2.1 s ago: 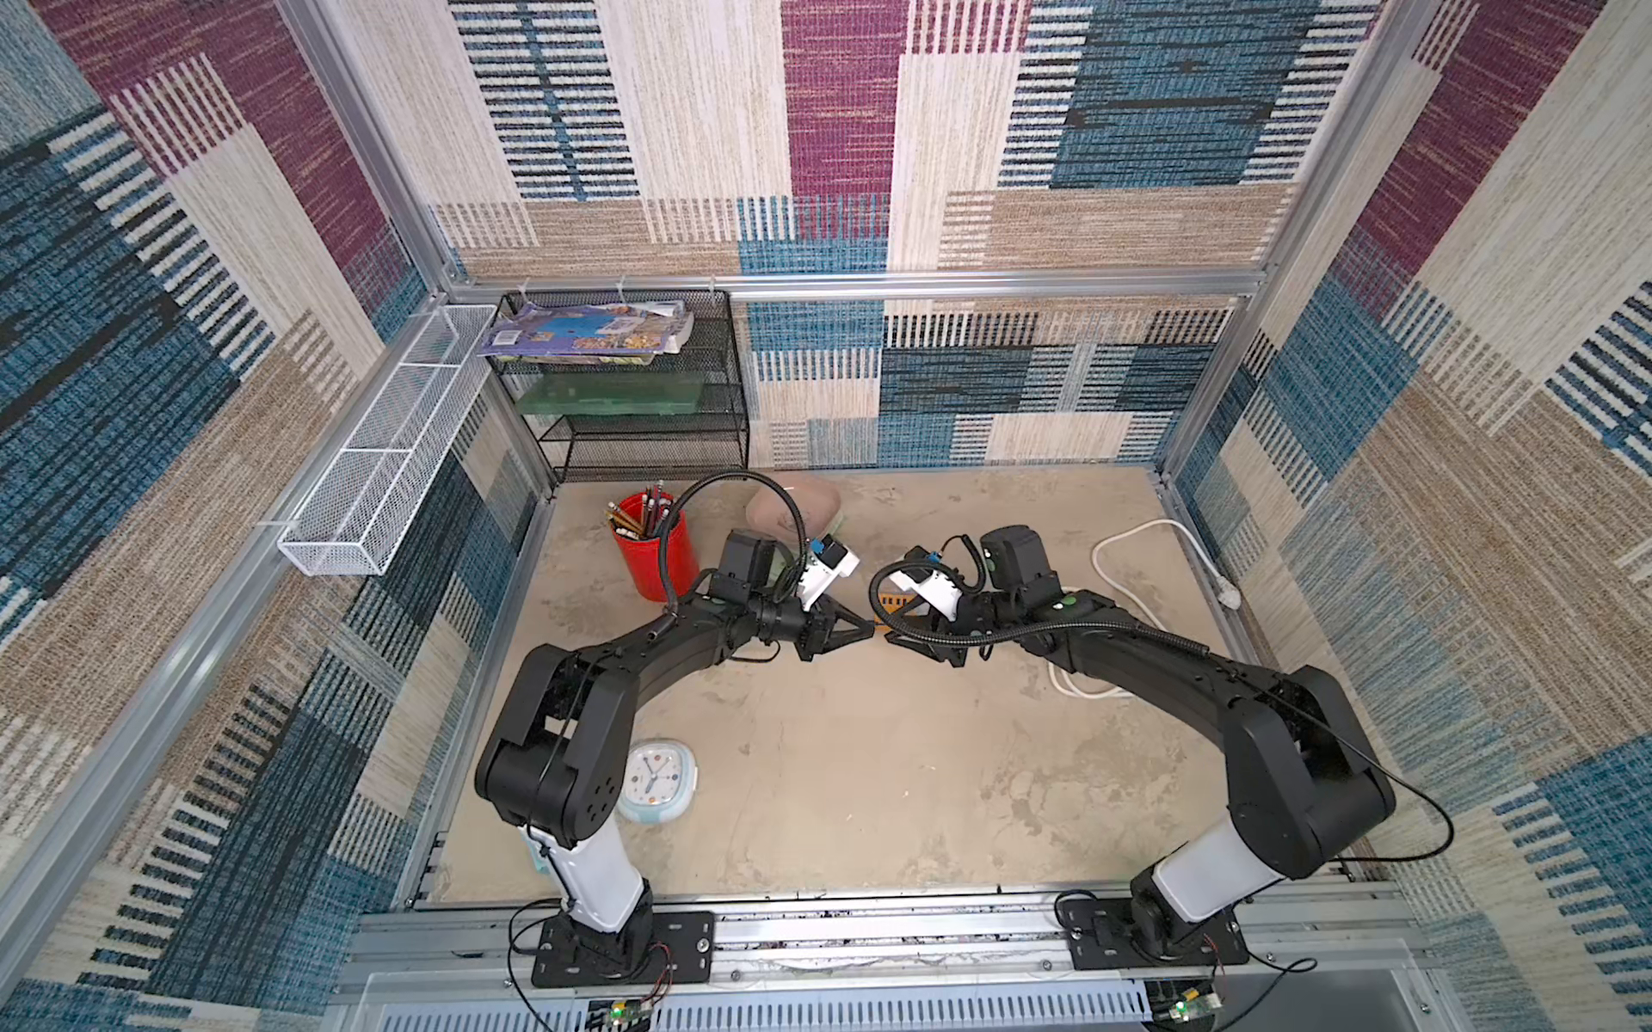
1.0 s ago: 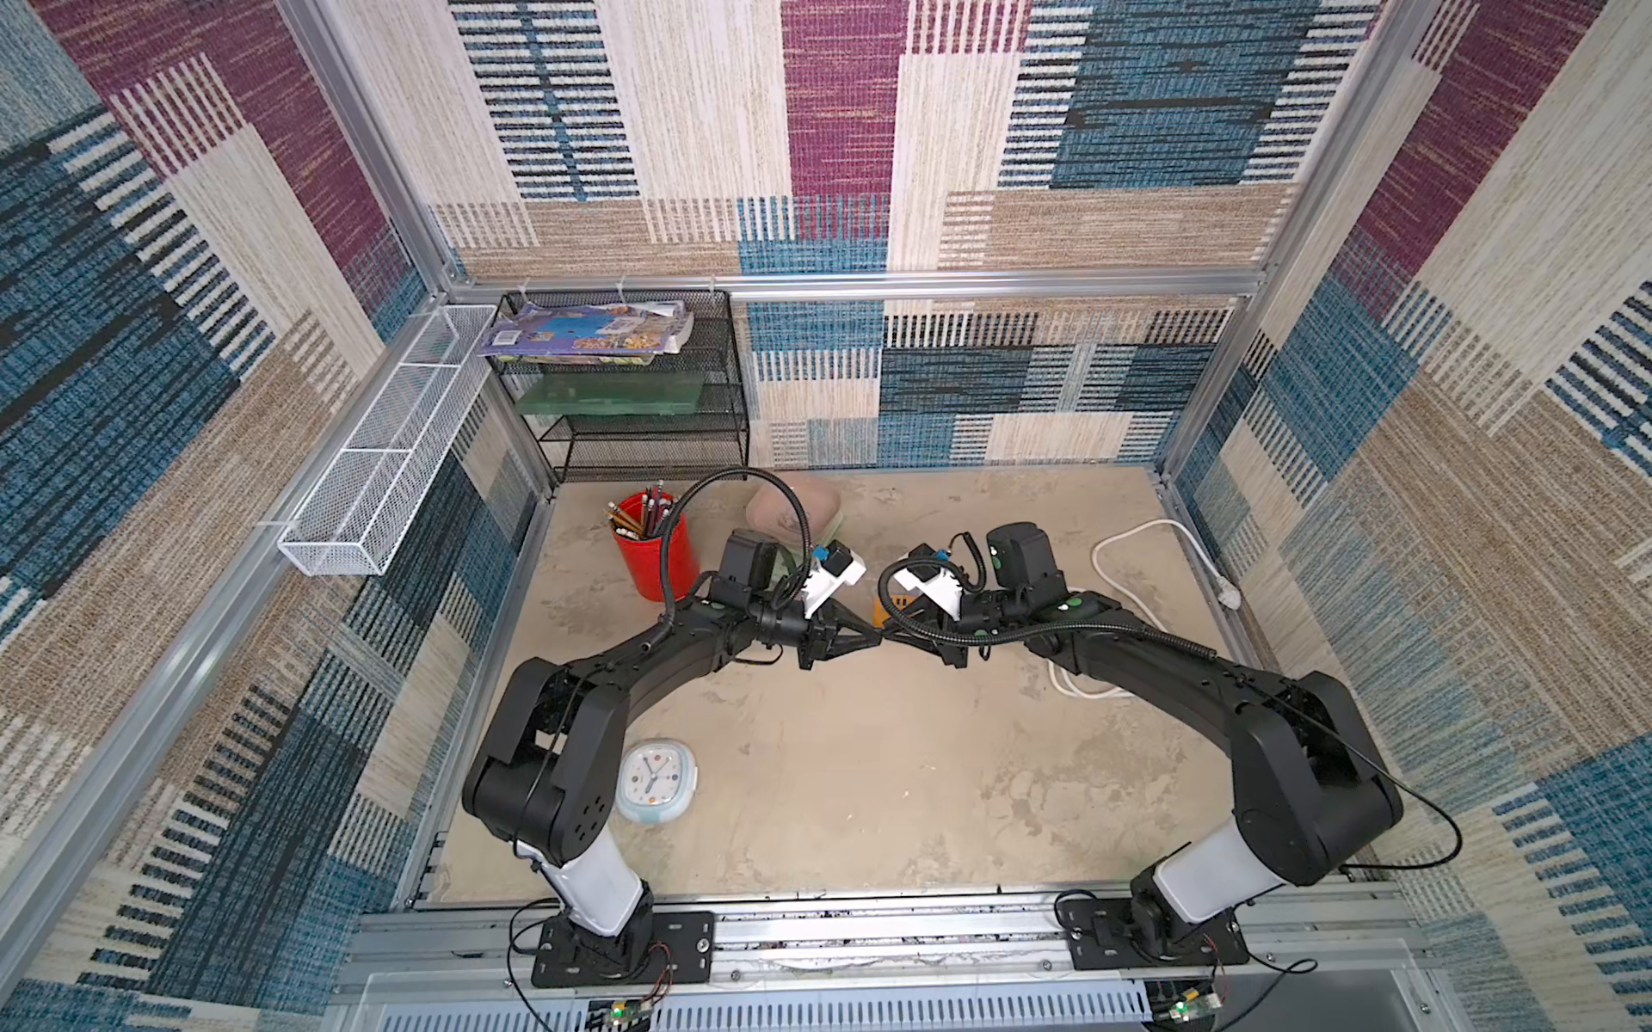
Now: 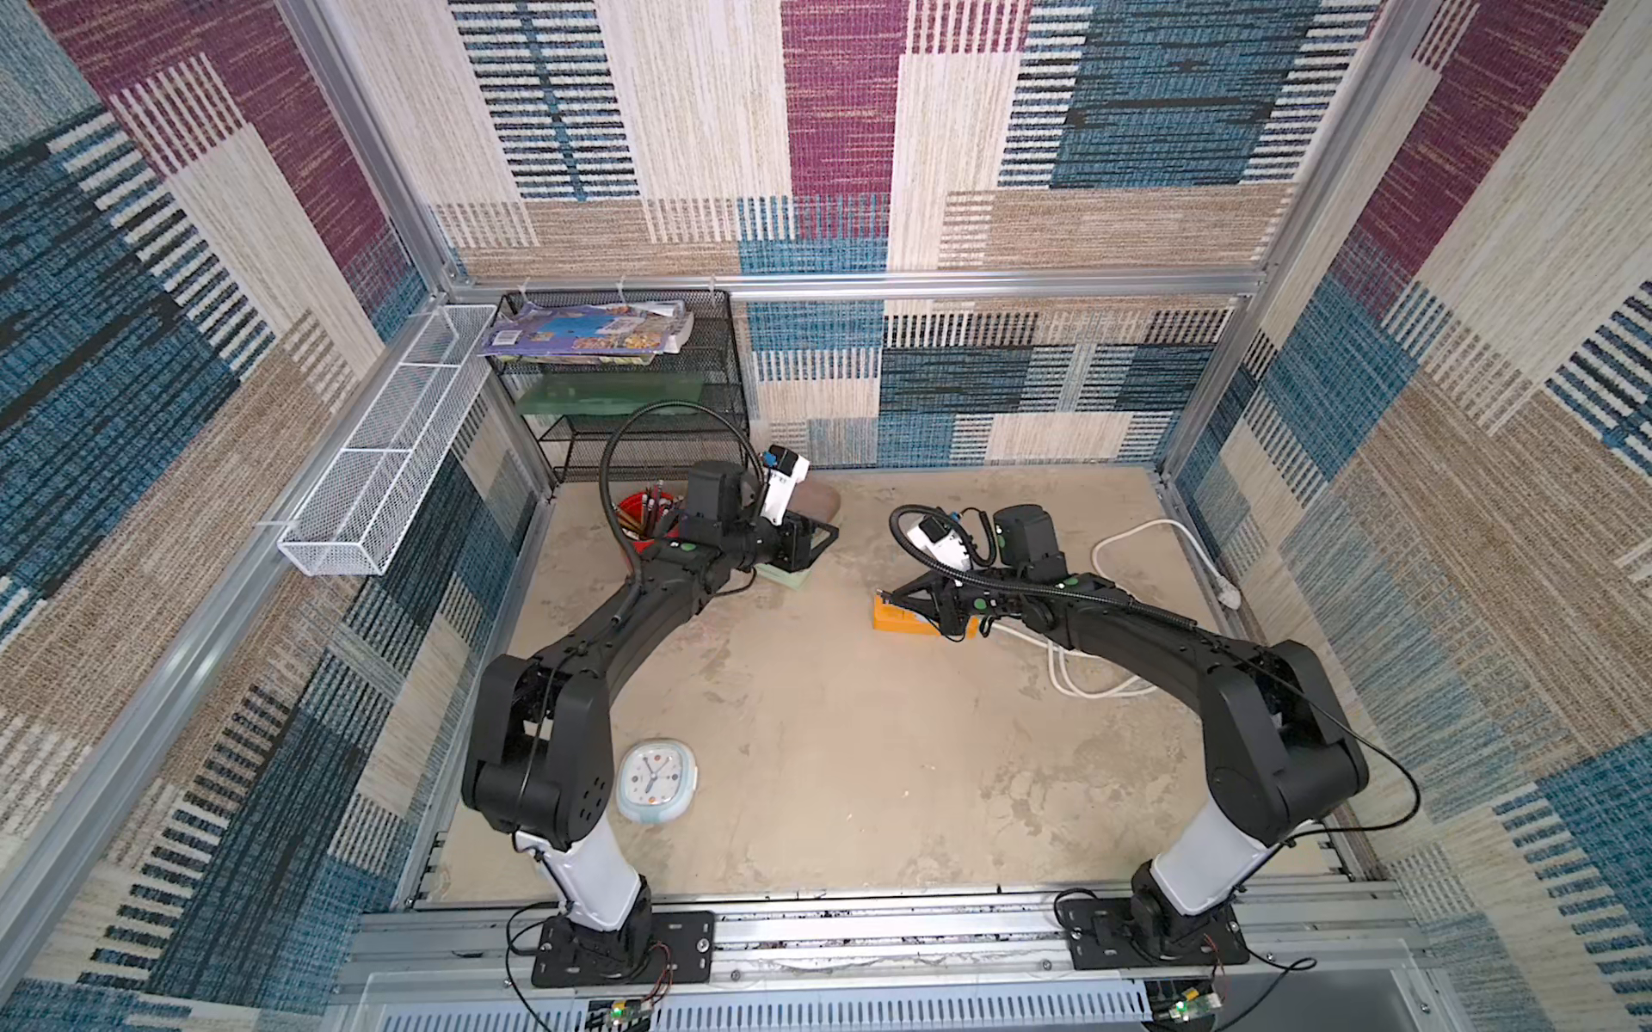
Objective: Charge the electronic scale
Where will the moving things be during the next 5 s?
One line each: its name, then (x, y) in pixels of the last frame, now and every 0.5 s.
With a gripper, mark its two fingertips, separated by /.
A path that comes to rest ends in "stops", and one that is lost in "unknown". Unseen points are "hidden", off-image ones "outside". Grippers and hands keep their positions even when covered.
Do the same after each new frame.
green electronic scale with pink tray: (790, 534) (790, 534) (791, 535) (798, 544) (796, 591) (782, 630) (786, 628) (786, 629) (785, 614) (787, 604) (782, 596)
robot's left gripper: (813, 524)/(836, 533) (755, 502)/(786, 503) (746, 512)/(781, 513) (758, 522)/(764, 522) (747, 588)/(751, 588) (735, 630)/(760, 627) (741, 600)/(767, 603) (760, 596)/(762, 596) (745, 596)/(746, 595) (742, 585)/(744, 585) (739, 579)/(741, 578)
robot's right gripper: (893, 598)/(893, 596) (868, 602)/(869, 601) (866, 607)/(866, 605) (867, 605)/(868, 604) (869, 607)/(870, 606) (866, 615)/(867, 613) (871, 622)/(872, 621) (878, 619)/(879, 618) (871, 628)/(871, 627) (862, 637)/(862, 636) (857, 645)/(857, 644)

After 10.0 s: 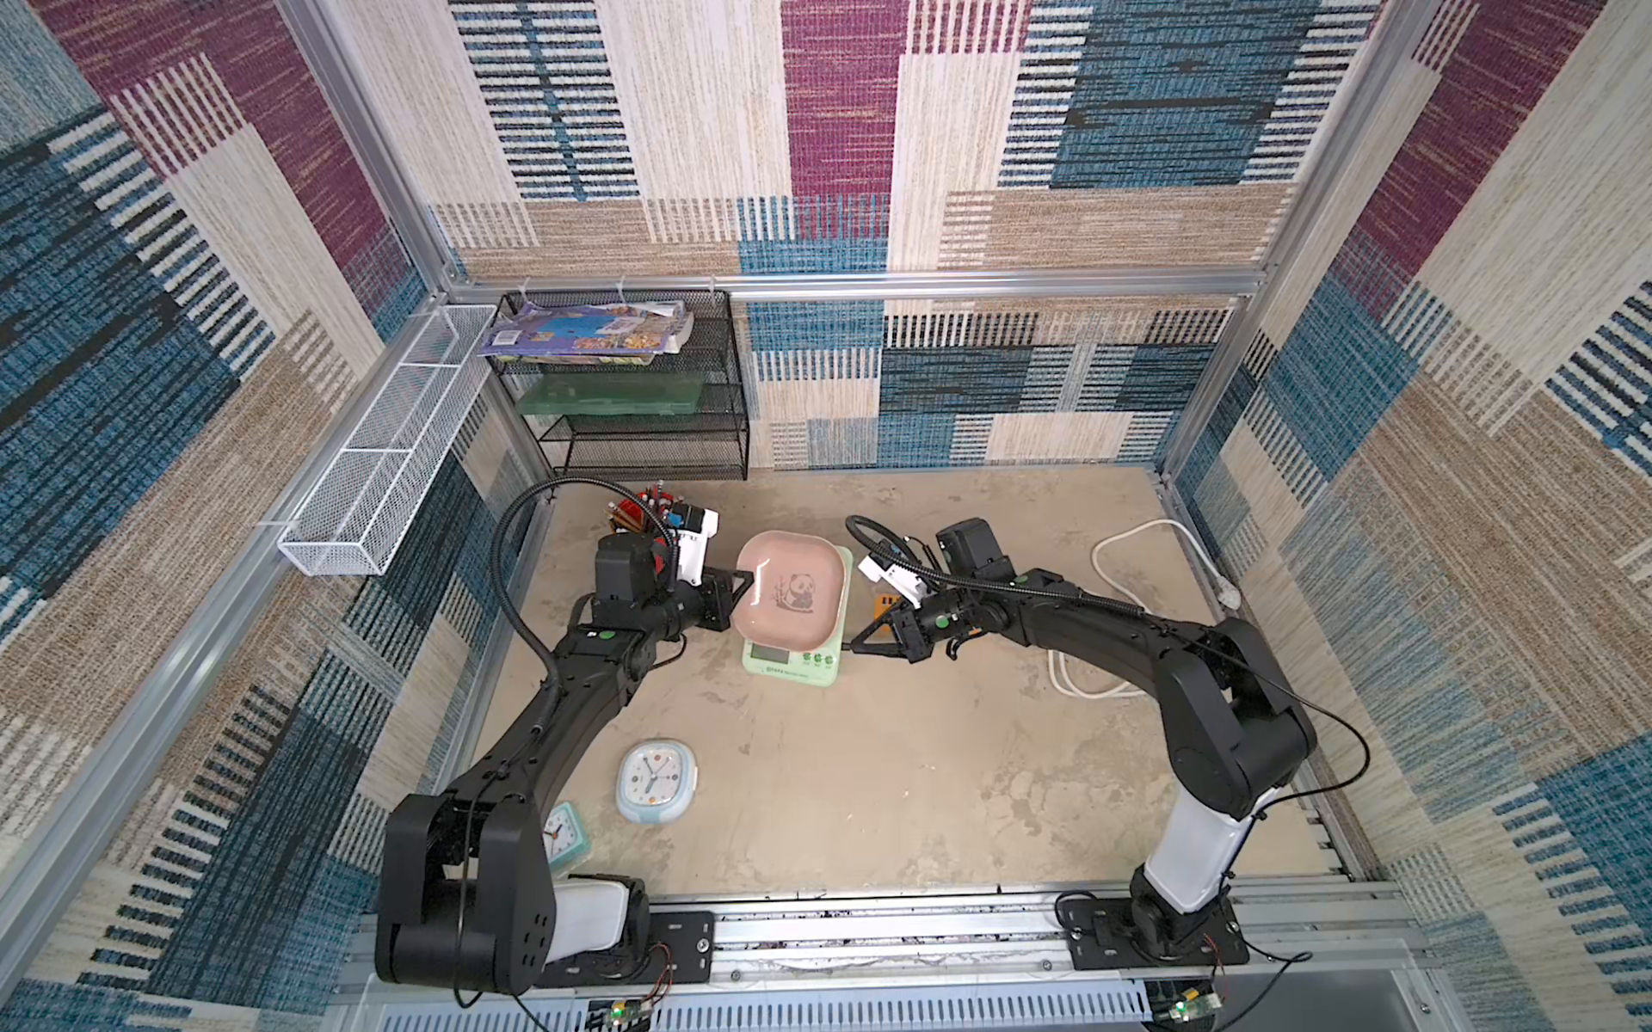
robot's left gripper: (750, 577)/(752, 577) (753, 586)/(755, 586) (756, 589)/(757, 589) (770, 593)/(772, 593) (778, 603)/(780, 602) (779, 606)/(782, 605) (762, 591)/(793, 584) (723, 552)/(777, 548) (631, 558)/(706, 556) (588, 610)/(662, 604) (588, 624)/(657, 616)
robot's right gripper: (852, 647)/(853, 646) (854, 643)/(858, 639) (867, 632)/(874, 624) (889, 607)/(899, 600) (897, 602)/(907, 595) (907, 596)/(918, 589) (925, 585)/(939, 576) (955, 556)/(980, 545) (1052, 528)/(1108, 536) (1124, 547)/(1184, 570) (1123, 597)/(1184, 620)

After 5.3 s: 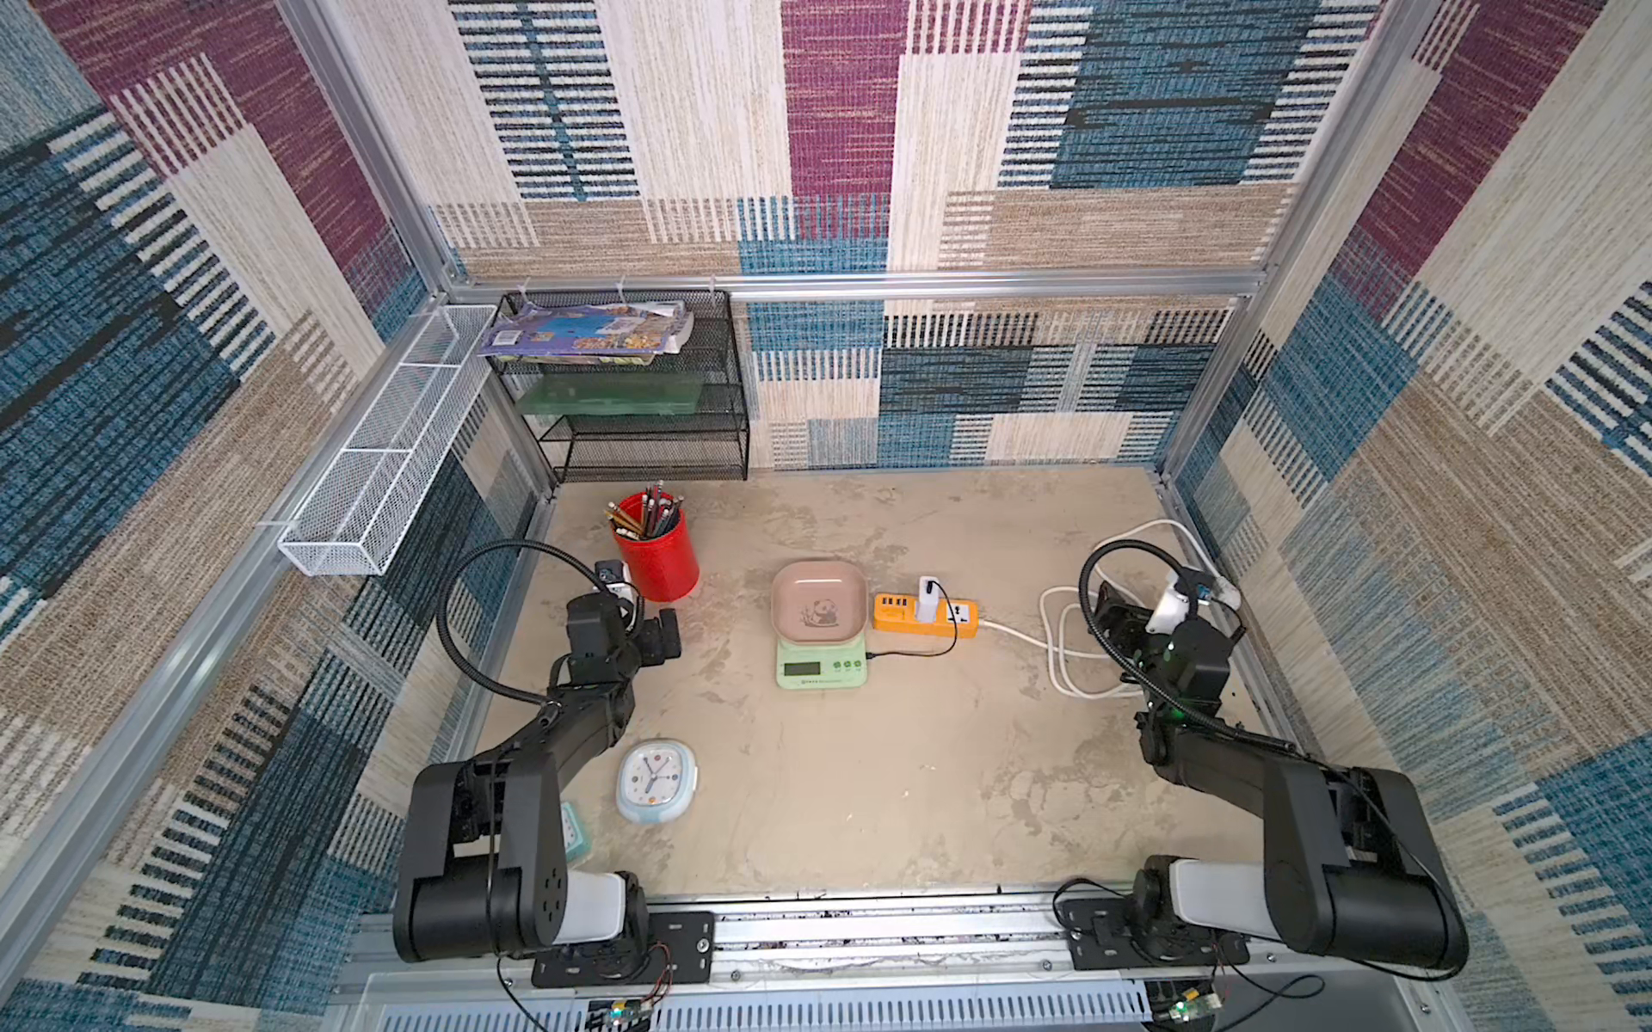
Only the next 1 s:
robot's right gripper: (1104, 585)/(1165, 601) (1068, 597)/(1130, 602) (1072, 595)/(1135, 601)

